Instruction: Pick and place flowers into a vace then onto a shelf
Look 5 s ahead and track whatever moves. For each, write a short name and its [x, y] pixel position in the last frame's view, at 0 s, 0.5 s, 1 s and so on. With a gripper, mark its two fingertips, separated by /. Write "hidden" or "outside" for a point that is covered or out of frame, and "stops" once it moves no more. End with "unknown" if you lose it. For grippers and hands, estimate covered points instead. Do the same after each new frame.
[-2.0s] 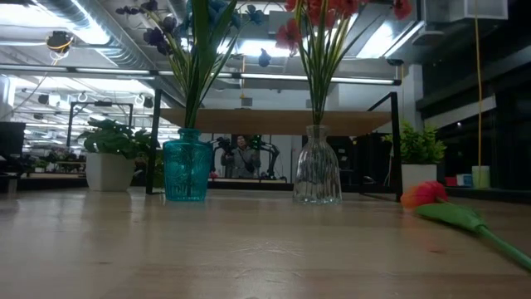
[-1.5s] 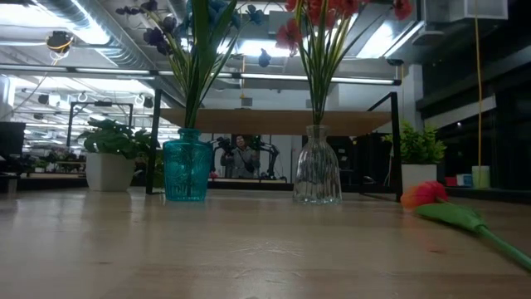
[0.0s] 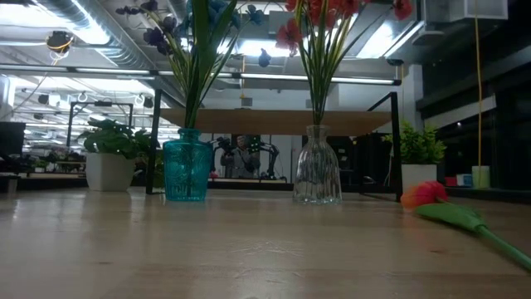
pink flower bunch: hidden hidden hidden hidden hidden hidden hidden hidden [404, 17] [392, 15] [372, 13]
robot's right gripper: outside outside outside outside outside outside outside outside outside outside [359, 5]/[359, 5]

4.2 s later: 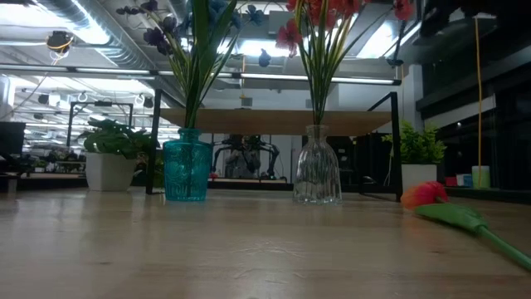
pink flower bunch: [404, 17] [384, 14] [365, 13] [352, 18] [348, 26] [344, 34] [346, 45] [351, 55] [341, 60] [334, 65] [337, 65]
red flower bunch: [321, 58] [321, 58] [321, 58] [321, 58] [318, 58] [315, 57] [307, 58] [297, 60] [288, 62] [281, 63] [283, 63]
robot's right gripper: outside outside [355, 6]/[355, 6] [340, 27]/[340, 27] [326, 46]/[326, 46] [319, 63]/[319, 63] [318, 70]/[317, 72] [320, 72]/[315, 79] [297, 79]/[294, 86] [309, 83]/[306, 91] [329, 74]/[325, 82]

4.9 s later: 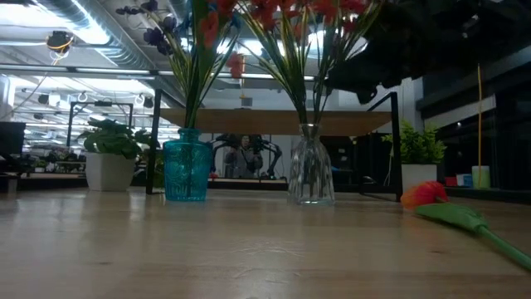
pink flower bunch: [336, 65] [341, 65] [344, 65] [350, 65] stops
robot's right gripper: [326, 77]/[322, 85] [346, 72]/[342, 80] [389, 98]/[385, 103] [433, 68]/[433, 69] [499, 64]/[499, 64] outside outside [476, 104]/[497, 110] [466, 133]/[509, 142] [450, 209]/[486, 216] [459, 228]/[490, 231]

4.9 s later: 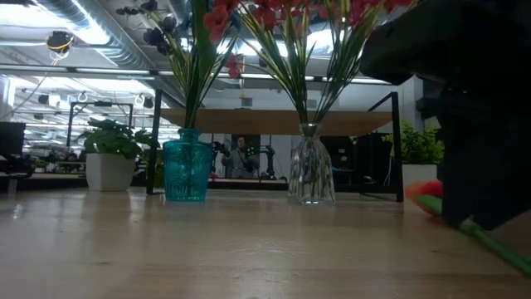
orange-red tulip: [462, 220] [461, 217] [455, 215] [442, 214] hidden hidden hidden hidden [447, 50] [423, 14] [353, 13]
robot's right gripper: [450, 224]/[480, 228] [468, 231]/[500, 235] [468, 237]/[494, 240] [501, 242]/[503, 242] [514, 139]/[514, 139] [500, 9]/[500, 9] outside outside outside outside outside

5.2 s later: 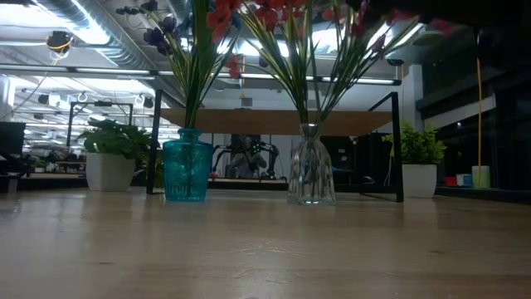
pink flower bunch: [358, 69] [358, 69] [358, 70] [359, 74] [361, 77] [363, 80] [364, 83] [367, 83] [370, 84] [370, 86] [370, 90]
orange-red tulip: [310, 17] [308, 17] [308, 18] [307, 27] [309, 37] [309, 40] [314, 48] [318, 48] [321, 48] [321, 52] [319, 63]
red flower bunch: [285, 64] [285, 64] [285, 64] [287, 62] [289, 61] [289, 61] [292, 61] stops
robot's right gripper: outside outside outside outside outside [300, 8]/[302, 9] [297, 28]/[298, 29] [303, 29]/[309, 33] [305, 31]/[313, 35] [308, 33]/[309, 34] [304, 54]/[304, 54]

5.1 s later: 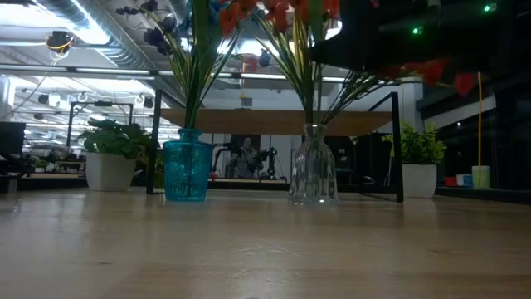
pink flower bunch: [370, 91] [369, 90] [367, 88] [365, 87] [362, 84] [359, 80] [356, 76] [358, 72] [356, 73] [352, 75] [352, 75]
orange-red tulip: [319, 64] [317, 63] [315, 62] [313, 61] [312, 61] [312, 61] stops
robot's right gripper: [303, 57]/[304, 57] [301, 54]/[304, 55] [298, 52]/[303, 54] [297, 50]/[302, 52] [297, 55]/[302, 56] [307, 51]/[312, 52] [294, 28]/[301, 30] [286, 17]/[293, 17] [291, 23]/[298, 24] [301, 32]/[306, 35] [310, 27]/[315, 30]

